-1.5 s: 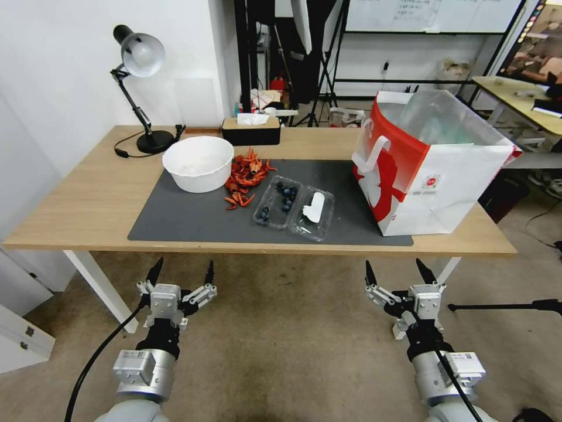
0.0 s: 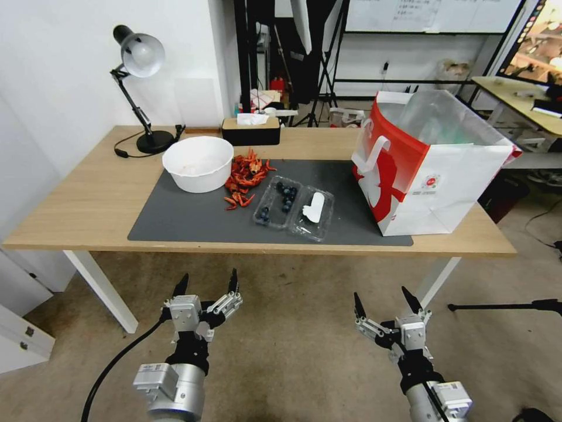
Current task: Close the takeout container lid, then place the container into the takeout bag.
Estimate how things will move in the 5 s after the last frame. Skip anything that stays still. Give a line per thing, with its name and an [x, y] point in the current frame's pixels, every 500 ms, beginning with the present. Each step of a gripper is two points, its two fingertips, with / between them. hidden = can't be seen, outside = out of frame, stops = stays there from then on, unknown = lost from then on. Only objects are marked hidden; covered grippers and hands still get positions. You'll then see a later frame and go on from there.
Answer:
robot's left gripper: [189, 275]/[235, 270] [198, 265]/[242, 264] [202, 248]/[244, 249] [204, 252]/[245, 253] [199, 257]/[240, 257] [197, 259]/[239, 258] [197, 260]/[239, 260] stops
robot's right gripper: [401, 288]/[355, 294] [399, 283]/[354, 290] [394, 264]/[351, 267] [343, 235]/[310, 234] [300, 232]/[269, 230] [290, 237]/[260, 233] [288, 230]/[258, 226] [290, 231]/[260, 225] [302, 226]/[274, 219] [309, 225]/[280, 218] [341, 230]/[306, 231]

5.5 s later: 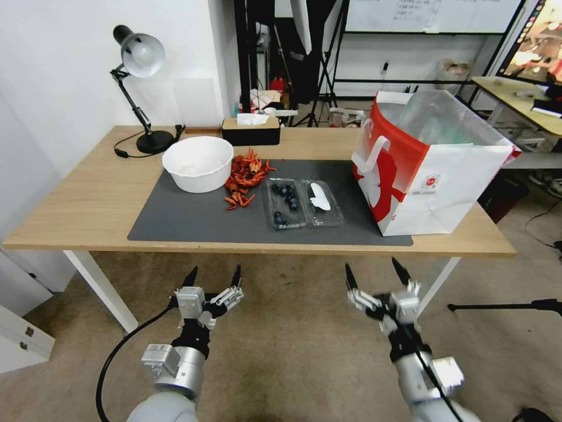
robot's right gripper: [393, 269]/[348, 275] [391, 280]/[348, 285] [368, 274]/[336, 270] [345, 239]/[335, 218] [327, 229]/[323, 201] [322, 228]/[317, 199] [322, 227]/[317, 197] [320, 226]/[315, 196] [320, 224]/[315, 194] [319, 219]/[314, 190] [329, 205]/[315, 181]

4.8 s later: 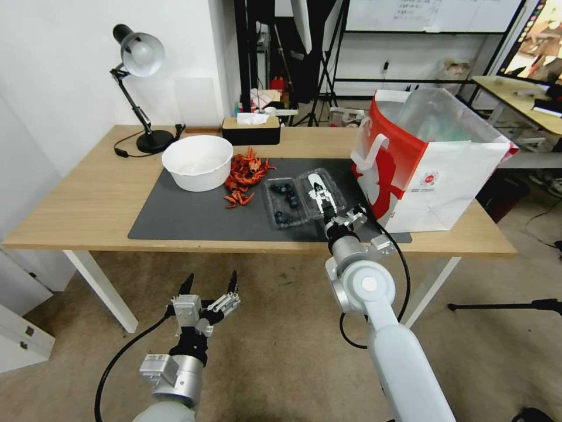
clear plastic clamshell container: [303, 199] [302, 196] [301, 196] [301, 195] [300, 195] [297, 195] [292, 195] [286, 196] stops
robot's right gripper: [324, 211]/[316, 183] [330, 200]/[312, 179] [330, 196]/[303, 186] [329, 195]/[301, 187] [329, 191]/[300, 185] [320, 189]/[292, 192] [310, 183]/[283, 192] [295, 184]/[270, 196] [284, 194]/[261, 207] [282, 195]/[260, 199] [282, 196]/[262, 193]

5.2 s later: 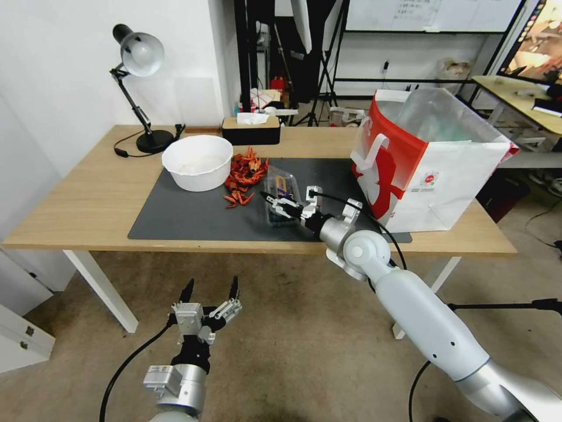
robot's left gripper: [195, 280]/[236, 277] [195, 280]/[236, 277] [196, 268]/[236, 264] [205, 234]/[236, 223] [230, 198]/[253, 187] [249, 185]/[271, 173] [262, 183]/[284, 172] [264, 187]/[286, 177] [256, 192]/[281, 183] [255, 192]/[281, 182] [257, 198]/[283, 187]
robot's right gripper: [280, 197]/[262, 193] [275, 195]/[267, 193] [276, 199]/[276, 199] [279, 201]/[279, 201] stops

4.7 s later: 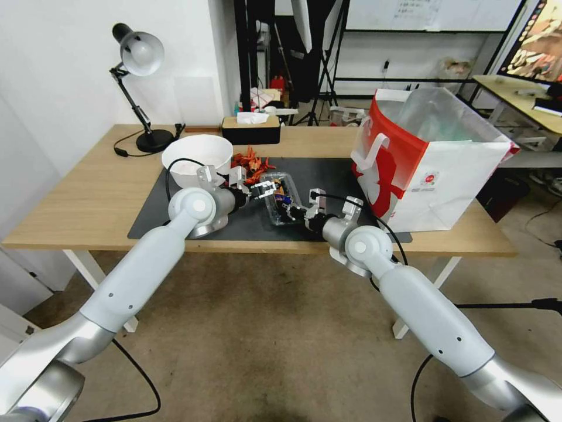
clear plastic clamshell container: [282, 199] [283, 199] [283, 199] [284, 198] [285, 198] [287, 197] [279, 195] [307, 166] [364, 119] [421, 73] hidden
robot's left gripper: [255, 195]/[281, 185] [260, 200]/[286, 188] [270, 197]/[283, 190] [278, 194]/[278, 194] [278, 193]/[278, 193] [280, 193]/[280, 193] [268, 191]/[269, 191] [270, 178]/[270, 178] [316, 81]/[316, 81] [402, 59]/[402, 59] [459, 50]/[459, 50]
robot's right gripper: [279, 203]/[278, 203] [279, 203]/[278, 203] [278, 203]/[278, 203] [278, 204]/[278, 204] [284, 203]/[284, 203] [320, 206]/[318, 206] [343, 217]/[322, 222] [358, 241]/[323, 250] [356, 258]/[320, 266] [355, 262]/[318, 270] [358, 262]/[322, 270]

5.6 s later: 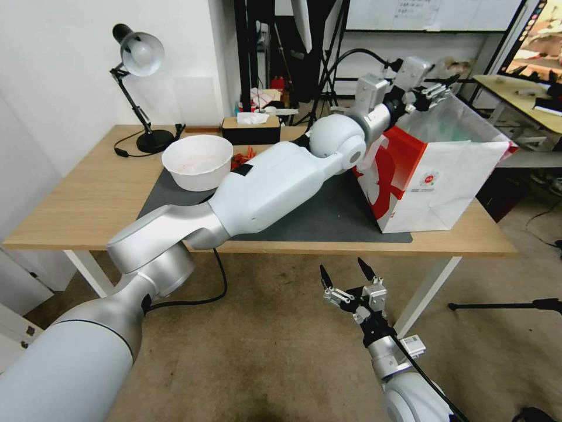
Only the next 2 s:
robot's left gripper: [441, 64]/[465, 73] [386, 70]/[430, 82] [273, 128]/[311, 138] [199, 181]/[240, 190] [172, 236]/[214, 239]
robot's right gripper: [357, 260]/[321, 267] [357, 261]/[321, 268] [360, 257]/[324, 264] [381, 251]/[341, 255] [392, 256]/[351, 256]

